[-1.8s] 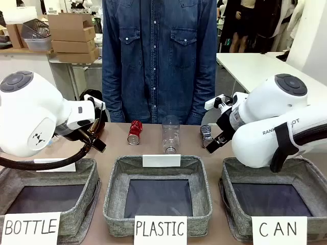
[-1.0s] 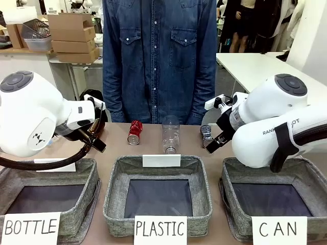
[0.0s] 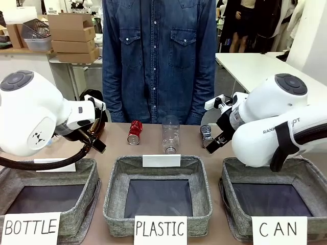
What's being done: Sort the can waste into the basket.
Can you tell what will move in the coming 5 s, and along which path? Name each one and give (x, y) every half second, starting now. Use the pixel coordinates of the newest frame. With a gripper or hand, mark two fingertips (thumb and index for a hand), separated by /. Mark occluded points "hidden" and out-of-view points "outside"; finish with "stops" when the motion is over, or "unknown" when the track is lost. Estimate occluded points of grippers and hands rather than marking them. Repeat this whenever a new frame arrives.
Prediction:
small plastic bottle with blue cap and pink label: (56, 131) (56, 131) (56, 131) (56, 131) (56, 131) (56, 131) (56, 132) (97, 102) (130, 110) (141, 158) (148, 196)
hand on the left: outside outside outside outside outside (102, 109)/(97, 114) (80, 124)/(67, 125) (106, 97)/(92, 104) (138, 102)/(127, 113) (148, 151)/(135, 161) (155, 190)/(142, 200)
robot's left gripper: (102, 150)/(85, 139) (80, 132)/(61, 117) (82, 135)/(65, 120) (60, 121)/(62, 130) (34, 70)/(47, 98) (39, 72)/(47, 99) (36, 71)/(45, 99) stops
robot's right gripper: (225, 139)/(208, 150) (256, 105)/(238, 116) (261, 105)/(243, 115) (259, 119)/(251, 108) (276, 104)/(282, 74) (276, 107)/(281, 75) (277, 108)/(282, 77) (256, 120)/(248, 98) (254, 120)/(244, 100) (282, 116)/(276, 93) (237, 126)/(223, 111)

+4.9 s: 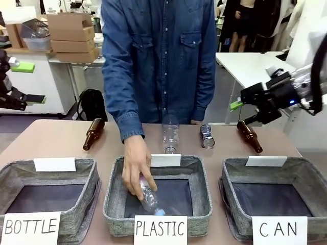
small plastic bottle with blue cap and pink label: (149, 196) (146, 197) (143, 198) stops
large clear plastic bottle: (171, 134) (171, 134) (171, 134) (171, 134) (171, 134) (171, 134) (172, 132) (177, 122) (182, 80) (184, 24) (178, 50)
crushed black and silver can: (207, 137) (207, 137) (207, 137) (207, 137) (207, 137) (206, 137) (211, 136) (226, 136) (260, 144) (308, 167) (323, 182)
hand on the right: outside outside outside outside outside outside (171, 98)/(171, 107) (173, 98)/(183, 116) (184, 72)/(181, 88) (199, 31)/(167, 35) (191, 46)/(167, 66)
robot's right gripper: (245, 123)/(232, 108) (220, 136)/(204, 128) (222, 133)/(206, 125) (216, 137)/(199, 132) (213, 142)/(199, 138) (210, 139)/(201, 137) (211, 138)/(204, 136) (217, 140)/(210, 137) (256, 137)/(249, 132) outside outside

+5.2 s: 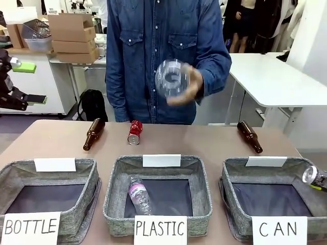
small plastic bottle with blue cap and pink label: (141, 199) (141, 199) (139, 199) (133, 197) (129, 197) stops
large clear plastic bottle: (173, 79) (160, 185) (162, 193) (161, 194) stops
crushed black and silver can: (321, 180) (296, 205) (286, 197) stops
brown glass bottle: (249, 136) (249, 136) (249, 136) (249, 136) (249, 136) (249, 136) (249, 136) (249, 136) (249, 136) (209, 86) (169, 36)
hand on the right: (185, 66)/(168, 102) (154, 169)/(170, 184) (154, 177)/(167, 192) (173, 143)/(180, 151) (184, 123)/(188, 126) outside outside outside (241, 136)/(256, 137) (207, 87)/(208, 90) (173, 37)/(160, 43)
robot's left gripper: (36, 71)/(45, 98) (36, 71)/(45, 98) (36, 71)/(45, 98) (36, 71)/(45, 98) (36, 71)/(45, 98) (36, 71)/(45, 98) (36, 71)/(45, 98) (38, 68)/(43, 92) (99, 110)/(87, 122) (121, 113)/(108, 125) (4, 49)/(6, 76)
robot's right gripper: outside outside (326, 173)/outside (324, 125)/outside (320, 117)/outside (320, 119)/outside stops

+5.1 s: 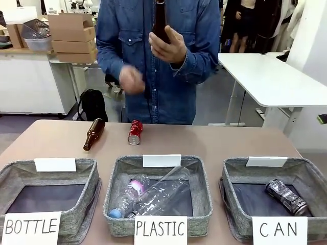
brown glass bottle: (161, 26) (159, 28) (109, 67) (51, 195) (49, 197) stops
brown glass bottle: (94, 134) (94, 134) (94, 134) (94, 134) (94, 134) (94, 134) (94, 134) (94, 134) (94, 134) (96, 132) (117, 95)
hand on the left: (142, 82)/(142, 90) (156, 28)/(164, 35) (124, 63)/(108, 80) (61, 185)/(39, 201) (77, 168)/(55, 182) (129, 106)/(127, 110) outside outside outside (103, 128)/(90, 134) (122, 91)/(118, 100)
hand on the right: (167, 28)/(150, 34) (170, 32)/(149, 51) outside outside outside outside outside outside outside outside outside
robot's left gripper: outside (23, 72)/(21, 98) (30, 69)/(28, 95) outside outside outside (33, 81)/(23, 103) (69, 92)/(57, 111) (94, 98)/(78, 115) (127, 115)/(108, 127) (40, 79)/(27, 101)

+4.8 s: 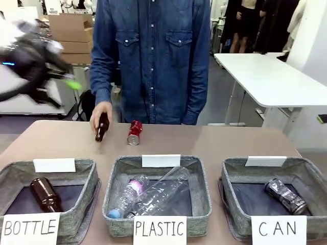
brown glass bottle: (102, 125) (140, 49) (138, 28) (68, 119) (30, 189) (25, 200) stops
hand on the left: (111, 123)/(96, 129) (138, 42)/(150, 58) (129, 28)/(151, 28) (72, 109)/(62, 123) (39, 177)/(25, 190) (45, 155)/(29, 165) (81, 123)/(69, 129) (122, 111)/(120, 115) outside outside outside
robot's left gripper: (82, 91)/(67, 109) outside outside outside outside outside outside (19, 48)/(20, 78) (101, 95)/(89, 111) (126, 120)/(109, 127) (135, 129)/(117, 134)

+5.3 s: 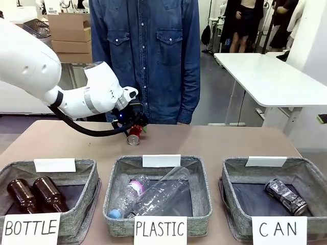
crushed red can: (135, 132) (135, 132) (136, 132) (129, 122) (86, 107) (29, 103) (20, 107) (50, 116) (142, 129) (220, 135) (271, 151)
robot's left gripper: (145, 131)/(128, 135) (141, 136)/(137, 137) (139, 135)/(138, 135) (137, 130)/(137, 131) (112, 110)/(112, 110) (18, 136)/(18, 136) (22, 142)/(22, 142) (29, 139)/(29, 139) (155, 149)/(155, 149) (224, 144)/(224, 144) (272, 165)/(272, 165)
robot's right gripper: (321, 119)/outside (321, 119)/outside (321, 119)/outside (321, 119)/outside (321, 119)/outside (321, 119)/outside (321, 119)/outside (321, 119)/outside outside outside outside

